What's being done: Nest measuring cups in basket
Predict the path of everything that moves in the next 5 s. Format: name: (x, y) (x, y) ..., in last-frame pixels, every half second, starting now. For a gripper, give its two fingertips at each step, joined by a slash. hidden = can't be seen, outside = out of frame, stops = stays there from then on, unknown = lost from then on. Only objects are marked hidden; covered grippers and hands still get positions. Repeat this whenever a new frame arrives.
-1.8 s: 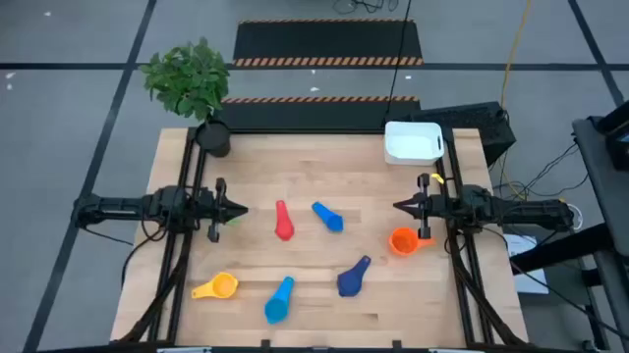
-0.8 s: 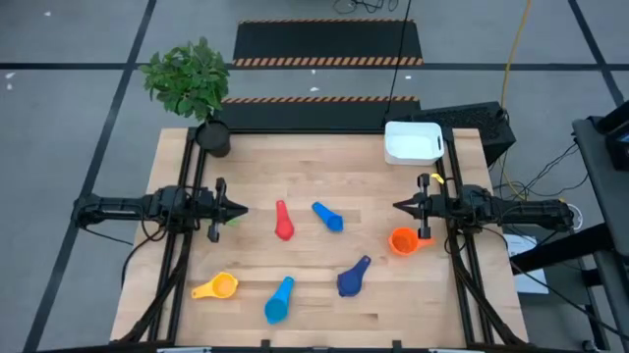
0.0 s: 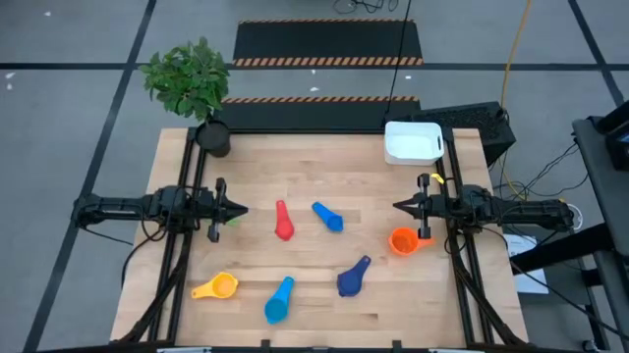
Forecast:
robot's right gripper: (392, 208)/(392, 208) (392, 208)/(392, 208) (392, 208)/(392, 208) (392, 208)/(392, 208) (392, 208)/(392, 208) (392, 208)/(392, 208) (392, 208)/(392, 208) (392, 208)/(392, 208) (392, 208)/(392, 208) (398, 201)/(398, 201) (391, 221)/(391, 215)

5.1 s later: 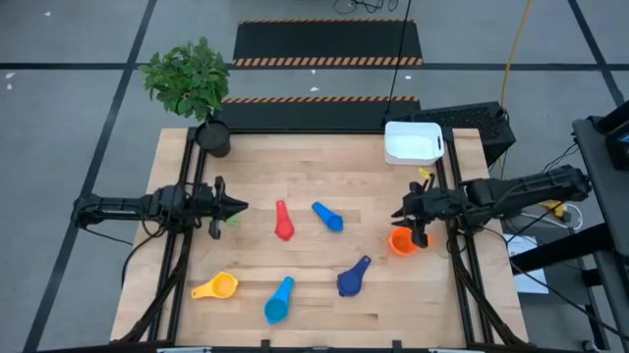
orange measuring cup: (409, 241) (409, 241) (409, 241) (409, 241) (409, 241) (409, 241) (409, 241) (400, 238) (385, 230) (356, 208) (327, 179)
robot's left gripper: (248, 205)/(248, 207) (248, 200)/(248, 202) (247, 198)/(248, 200) (247, 197)/(247, 199) (247, 197)/(247, 199) (247, 197)/(247, 199) (247, 197)/(247, 199) (247, 197)/(247, 199) (247, 195)/(247, 197) stops
robot's right gripper: (393, 224)/(393, 218) (418, 238)/(419, 227) (426, 246)/(427, 227) (426, 247)/(427, 227) (425, 247)/(425, 227) (425, 246)/(424, 227) (425, 243)/(424, 230) (417, 244)/(416, 235) (402, 235)/(403, 227) (371, 213)/(372, 204) (341, 187)/(342, 179)

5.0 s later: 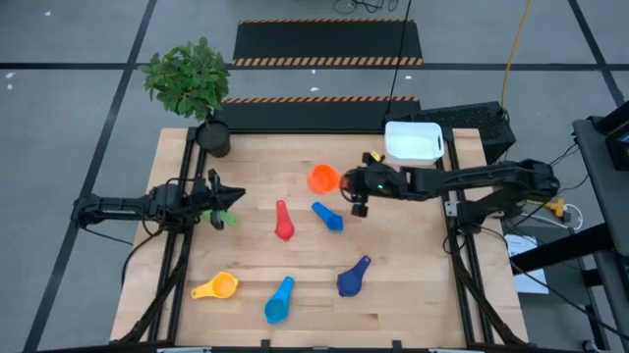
robot's left gripper: (245, 190)/(246, 192) (246, 188)/(247, 190) (255, 185)/(256, 187) (266, 184)/(266, 186) (262, 188)/(265, 194) (265, 216)/(267, 223) (259, 230)/(260, 237) (245, 233)/(249, 247) (244, 236)/(248, 249) (248, 225)/(253, 236) (243, 226)/(247, 238)
robot's right gripper: (341, 187)/(342, 179) (329, 184)/(331, 176) (331, 184)/(332, 176) (333, 186)/(334, 176) (336, 189)/(338, 174) (356, 189)/(358, 172) (366, 186)/(369, 169) stops

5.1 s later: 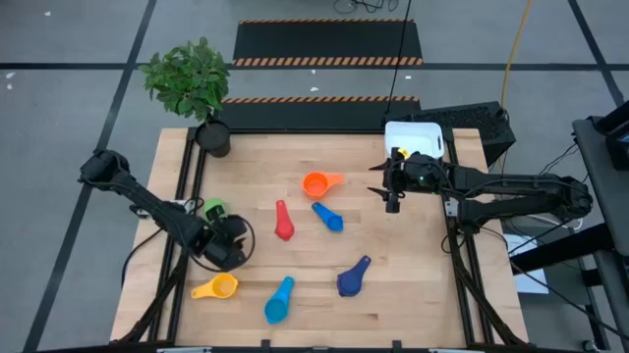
green measuring cup: (218, 213) (218, 213) (218, 213) (218, 212) (219, 209) (225, 206) (242, 186) (264, 169) (300, 161) (345, 161) (359, 151)
robot's left gripper: (239, 227)/(245, 238) (232, 231)/(237, 242) (232, 224)/(236, 235) (229, 222)/(233, 230) (228, 223)/(229, 225) (232, 223)/(232, 223) (252, 202)/(252, 202) (259, 198)/(259, 198) (291, 192)/(291, 193) (328, 188)/(328, 188) (333, 182)/(333, 182)
robot's right gripper: (367, 187)/(370, 170) (367, 186)/(369, 169) (367, 186)/(369, 169) (367, 186)/(369, 169) (367, 186)/(369, 169) (366, 185)/(368, 168) (363, 187)/(365, 170) (355, 192)/(354, 175) (340, 198)/(335, 180) (339, 191)/(334, 172) (353, 180)/(348, 159)

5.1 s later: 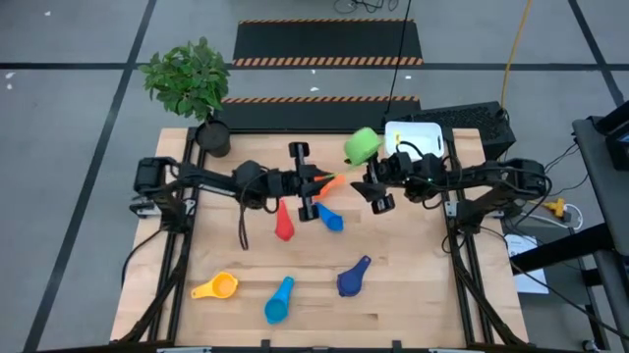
green measuring cup: (360, 149) (359, 151) (358, 157) (354, 167) (348, 189) (344, 205) stops
robot's left gripper: (333, 177)/(333, 178) (331, 179)/(331, 180) (345, 180)/(345, 191) (322, 162)/(327, 185) (322, 179)/(325, 195) (323, 194)/(327, 208) (324, 192)/(328, 211) (339, 182)/(341, 202) (347, 188)/(346, 202) (346, 190)/(345, 205) (342, 192)/(342, 204)
robot's right gripper: (353, 181)/(347, 159) (350, 177)/(345, 161) (345, 171)/(344, 170) (354, 181)/(354, 181) (347, 213)/(347, 213) (345, 226)/(345, 226) (346, 220)/(346, 220) (345, 219)/(345, 219) (348, 221)/(348, 221) stops

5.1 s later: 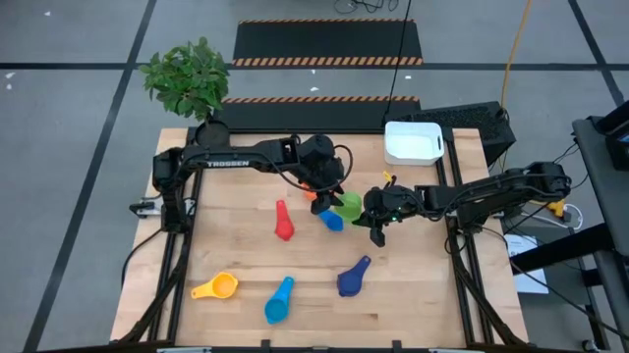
green measuring cup: (348, 208) (348, 208) (348, 208) (348, 208) (347, 209) (343, 208) (339, 208) (332, 204) (321, 200) stops
robot's left gripper: (342, 192)/(342, 204) (343, 195)/(342, 203) (343, 198)/(342, 201) (342, 199)/(342, 200) (341, 203)/(341, 204) (337, 206)/(337, 206) (331, 205)/(331, 205) (318, 204)/(318, 204) (301, 201)/(301, 201) stops
robot's right gripper: (352, 222)/(352, 222) (352, 222)/(352, 222) (352, 222)/(352, 222) (352, 222)/(352, 222) (352, 221)/(354, 211) (361, 218)/(364, 204) (368, 215)/(371, 200) (365, 213)/(367, 198) (366, 215)/(363, 199) (357, 216)/(355, 200) (350, 218)/(347, 202)

